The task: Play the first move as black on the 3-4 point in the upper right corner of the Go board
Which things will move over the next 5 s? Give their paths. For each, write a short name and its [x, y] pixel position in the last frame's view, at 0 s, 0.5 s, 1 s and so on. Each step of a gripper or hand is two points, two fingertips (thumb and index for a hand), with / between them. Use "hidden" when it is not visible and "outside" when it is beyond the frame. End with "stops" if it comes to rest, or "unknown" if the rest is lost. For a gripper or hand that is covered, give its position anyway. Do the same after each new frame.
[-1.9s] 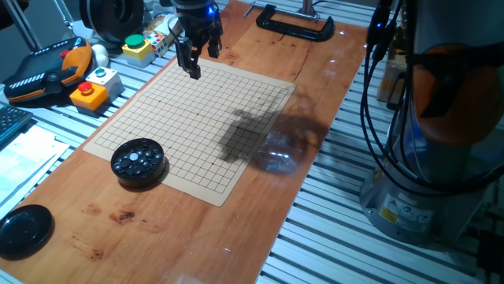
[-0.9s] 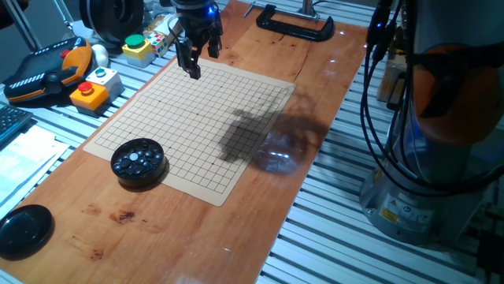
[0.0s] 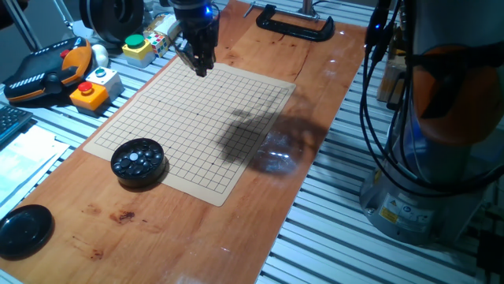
human hand: outside [20, 2]/[23, 1] [21, 4]/[25, 1] [22, 6]/[27, 2] [23, 8]/[28, 3] [24, 11]/[29, 6] [24, 13]/[30, 8] [24, 13]/[30, 8] [23, 11]/[28, 6] stops
gripper: [203, 74]/[208, 69] [203, 74]/[203, 74] [191, 87]/[191, 87] [185, 93]/[185, 93] [183, 96]/[183, 96] [180, 110]/[180, 110] [180, 116]/[180, 116] stops

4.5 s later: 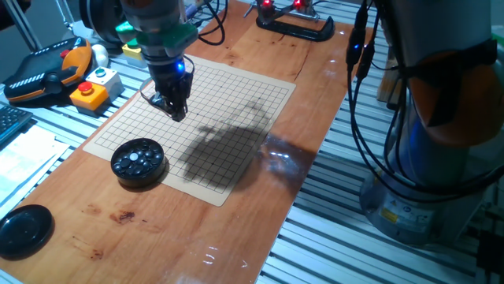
human hand: [23, 11]/[28, 6] [21, 10]/[27, 4] [19, 9]/[25, 3] [17, 7]/[22, 2] [14, 6]/[19, 2] [13, 7]/[19, 2] [15, 8]/[21, 3] [17, 9]/[23, 4] stops
gripper: [179, 117]/[179, 117] [179, 117]/[179, 117] [169, 123]/[169, 123] [160, 130]/[160, 130] [152, 141]/[152, 141] [145, 147]/[149, 144] [142, 152]/[147, 149] [140, 156]/[146, 151] [139, 158]/[146, 153] stops

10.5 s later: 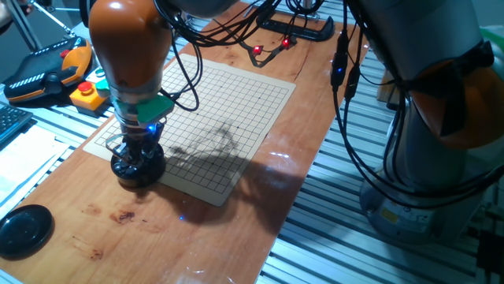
black Go stone: [134, 157] [134, 157] [135, 158] [135, 157] [135, 156] [138, 152] [145, 140] [156, 125] [170, 115] [182, 111] [185, 111]
gripper: [138, 161]/[144, 157] [138, 162]/[144, 158] [140, 161]/[143, 159] [140, 160]/[143, 158] [141, 159]/[142, 158] [142, 152]/[143, 152] [145, 142]/[146, 142] [155, 121]/[155, 121] [171, 112]/[171, 112] [184, 109]/[184, 109] [188, 109]/[189, 109]

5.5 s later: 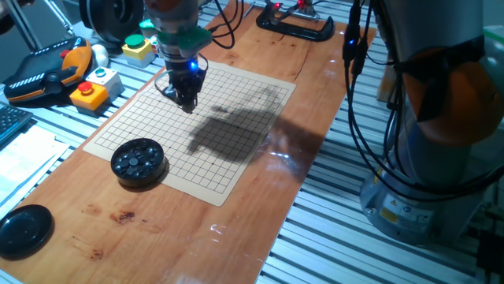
black Go stone: [188, 110] [189, 109] [195, 101] [210, 90] [220, 84] [228, 80] [228, 80] [228, 80] [231, 77] [242, 72] [248, 75]
human hand: [20, 5]/[26, 1] [18, 7]/[24, 3] [18, 7]/[24, 2] [23, 3]/[28, 0] [25, 2]/[31, 0] [27, 2]/[32, 0] [25, 5]/[31, 1] [22, 11]/[28, 5] [25, 10]/[30, 4] [29, 8]/[35, 3] [32, 11]/[38, 4]
gripper: [189, 109]/[189, 109] [188, 109]/[188, 109] [196, 96]/[196, 96] [212, 89]/[212, 89] [222, 81]/[222, 81] [227, 78]/[227, 78] [227, 79]/[227, 78] [227, 79]/[227, 78] [232, 76]/[232, 76] [243, 71]/[243, 71] [248, 75]/[248, 75]

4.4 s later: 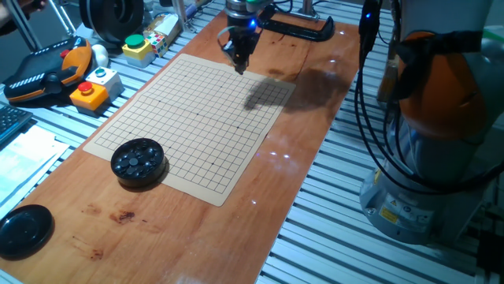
black Go stone: [240, 72] [247, 74] [251, 77] [252, 78] [252, 78] [256, 78] [259, 80] [262, 83] [263, 86] [264, 89] [264, 91]
human hand: [28, 8]/[35, 2] [31, 10]/[38, 4] [33, 13]/[39, 6] [29, 15]/[35, 8] [23, 18]/[30, 11] [24, 18]/[30, 7] [26, 16]/[32, 5] [29, 16]/[34, 5] [30, 18]/[36, 6] stops
gripper: [239, 71]/[239, 71] [246, 74]/[247, 74] [250, 77]/[251, 77] [251, 78]/[251, 78] [251, 78]/[251, 77] [254, 77]/[254, 77] [259, 81]/[259, 81] [261, 82]/[261, 82] [262, 86]/[262, 86] [262, 89]/[262, 89] [262, 91]/[263, 91]

